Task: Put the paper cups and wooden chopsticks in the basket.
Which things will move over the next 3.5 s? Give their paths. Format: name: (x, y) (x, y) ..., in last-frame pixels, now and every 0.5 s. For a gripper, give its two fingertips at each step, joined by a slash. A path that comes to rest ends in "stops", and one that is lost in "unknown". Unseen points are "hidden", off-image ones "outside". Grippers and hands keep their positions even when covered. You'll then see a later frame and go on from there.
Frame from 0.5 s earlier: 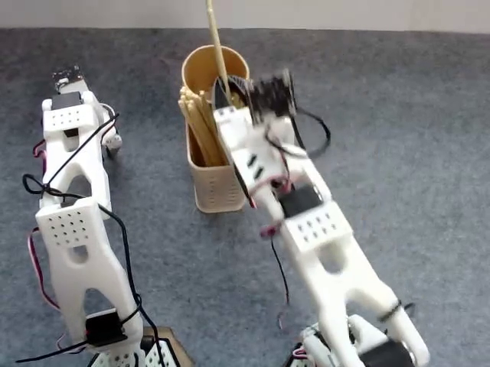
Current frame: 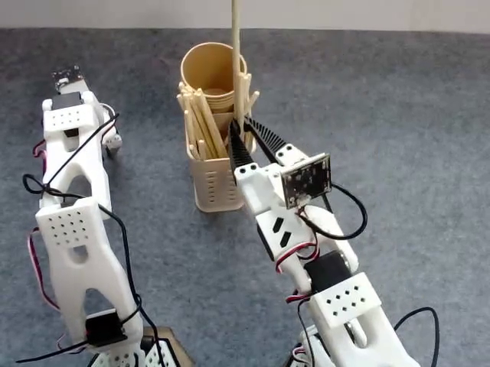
wooden chopstick: (237, 70) (233, 103) (228, 136) (225, 155) stops
left gripper: (89, 151)/(111, 157) (85, 137)/(107, 143) (81, 123)/(102, 129) (83, 132)/(103, 138) (95, 176)/(110, 180) (107, 221)/(118, 222) (117, 245)/(127, 247) (125, 261)/(134, 263)
right gripper: (234, 121)/(246, 118) (237, 113)/(263, 102) (241, 104)/(281, 87) (257, 122)/(300, 103) (292, 178)/(320, 167) (327, 234)/(340, 231) (337, 252)/(347, 251) (340, 258)/(350, 258)

